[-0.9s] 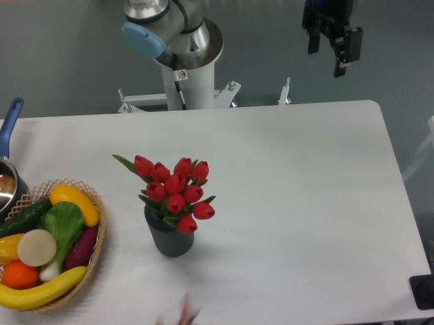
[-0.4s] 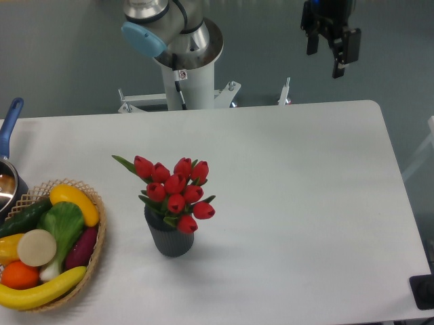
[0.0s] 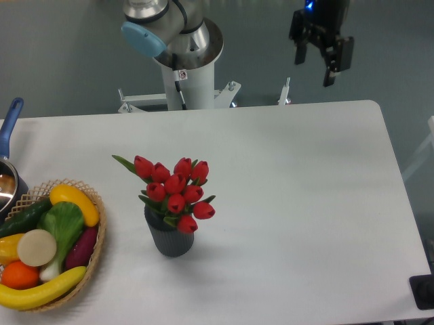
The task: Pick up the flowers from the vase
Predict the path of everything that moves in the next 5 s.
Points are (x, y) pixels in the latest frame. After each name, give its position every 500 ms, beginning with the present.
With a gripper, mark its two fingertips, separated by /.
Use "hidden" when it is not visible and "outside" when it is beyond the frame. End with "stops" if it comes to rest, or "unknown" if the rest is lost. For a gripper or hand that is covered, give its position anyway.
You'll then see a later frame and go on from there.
gripper: (326, 84)/(299, 64) (300, 103)/(269, 84) (267, 136)/(236, 115) (236, 167)/(208, 141) (223, 193)/(194, 164) (206, 211)/(180, 180) (187, 212)/(163, 180) (181, 213)/(157, 181) (181, 219)/(158, 186) (175, 218)/(157, 193) (176, 215)/(161, 195)

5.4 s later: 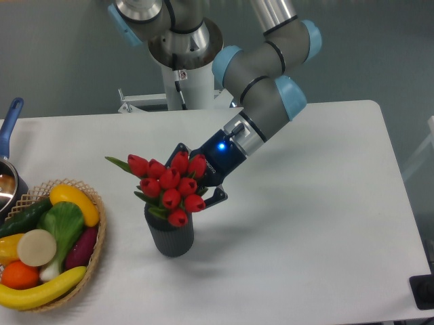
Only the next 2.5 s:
red tulip bouquet: (169, 192) (165, 174) (160, 157) (158, 139) (186, 120) (259, 107)
gripper: (174, 213)/(159, 193) (166, 200)/(152, 183) (162, 186)/(146, 169) (165, 172)/(146, 153) (177, 153)/(155, 134) (264, 141)/(239, 127)

